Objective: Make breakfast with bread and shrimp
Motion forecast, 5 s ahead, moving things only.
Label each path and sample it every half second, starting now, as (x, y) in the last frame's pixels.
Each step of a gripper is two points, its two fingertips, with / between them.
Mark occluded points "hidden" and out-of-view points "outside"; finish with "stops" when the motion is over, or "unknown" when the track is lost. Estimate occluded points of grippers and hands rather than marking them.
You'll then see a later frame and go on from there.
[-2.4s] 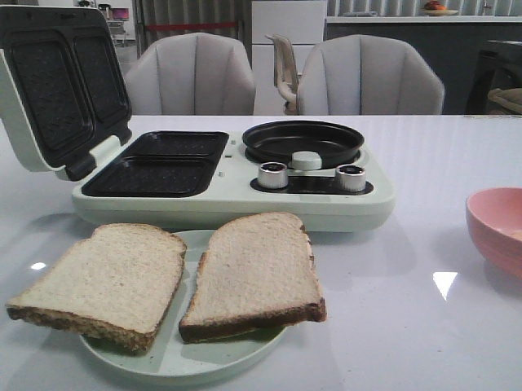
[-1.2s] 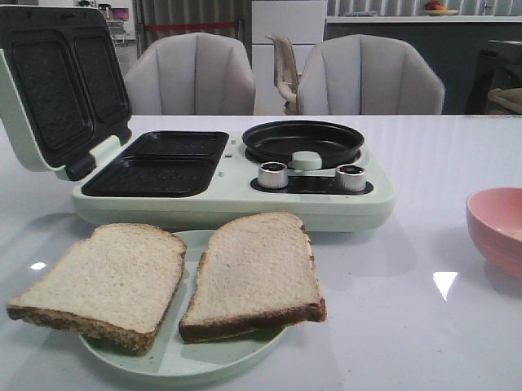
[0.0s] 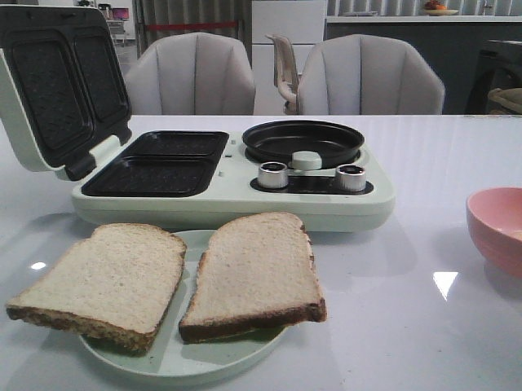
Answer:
light-crust bread slice: (102, 285) (102, 285) (102, 285) (102, 285) (102, 285) (102, 285) (102, 285) (105, 252) (112, 182) (133, 142) (164, 121)
robot's left gripper: outside outside outside outside outside (8, 218)/outside (67, 270)/(48, 345) (60, 285)/(53, 319) (27, 198)/(27, 221) (36, 5)/(42, 29) (125, 3)/(130, 20)

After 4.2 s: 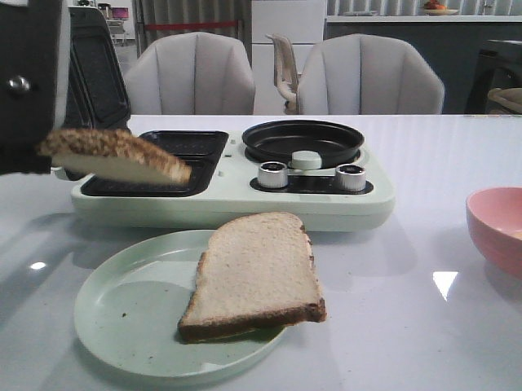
light-crust bread slice: (114, 155) (145, 134) (175, 113) (197, 101) (188, 123) (184, 135) stops
robot's left gripper: (15, 106)/(17, 130) outside/(81, 11) (148, 23)/(153, 38) (161, 73)/(165, 85) (155, 72)/(165, 106) (152, 64)/(166, 102) outside/(143, 31) outside outside stops

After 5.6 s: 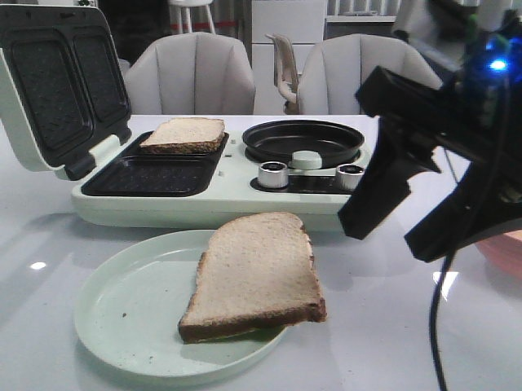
dark-crust bread slice: (254, 278) (255, 274) (256, 270) (256, 266) (212, 213) (167, 160) (143, 150) (145, 169) stops
robot's right gripper: (350, 227)/(409, 249) (295, 253)/(347, 273) (286, 271)/(315, 283) (286, 238)/(309, 248) (260, 50)/(282, 69) (167, 51)/(187, 66) (170, 134)/(193, 147) (193, 115)/(230, 138) outside/(333, 11) outside outside

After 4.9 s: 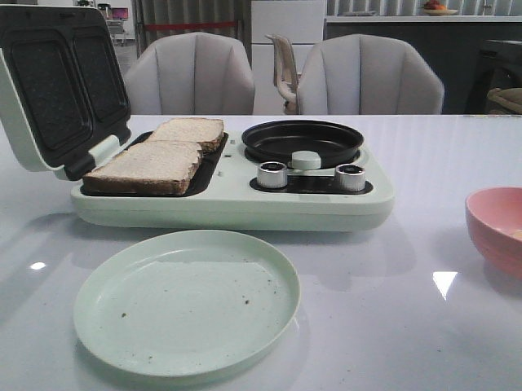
mint sandwich maker lid: (62, 90) (62, 90) (62, 90) (62, 90) (62, 90) (64, 89) (91, 100) (152, 132) (155, 142) stops
robot's left gripper: outside outside outside outside outside outside (16, 29)/(23, 23) (112, 41)/(119, 35) (142, 52)/(149, 47) outside outside

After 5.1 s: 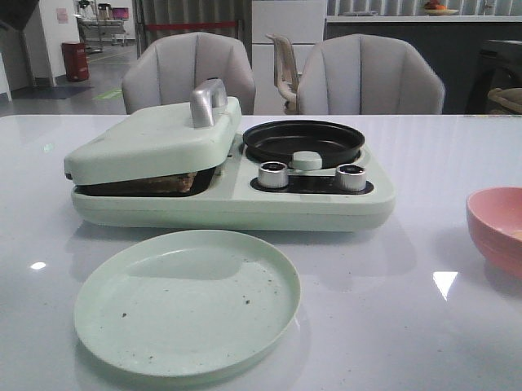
pink bowl: (509, 231) (509, 231) (509, 231) (509, 231) (509, 231) (508, 230) (505, 225) (455, 131) (381, 36) (337, 19) (338, 16)
pale curled shrimp: (519, 236) (519, 236) (519, 236) (519, 236) (519, 236) (519, 236) (517, 231) (449, 151) (363, 70) (324, 56) (322, 53)
orange striped shrimp: hidden hidden hidden hidden hidden hidden hidden hidden (379, 68) (341, 57) (340, 54)

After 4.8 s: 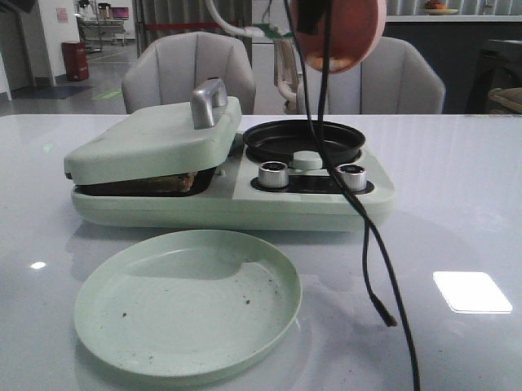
pink bowl: (338, 21) (338, 9) (336, 17) (333, 28) (335, 20) (333, 23) (383, 30) (498, 78) (504, 207) (499, 237) (502, 240)
pale curled shrimp: (321, 62) (323, 41) (321, 50) (320, 70) (316, 93) (305, 151) stops
orange striped shrimp: (340, 63) (341, 42) (339, 50) (337, 70) (335, 63) (307, 106) (276, 148) stops

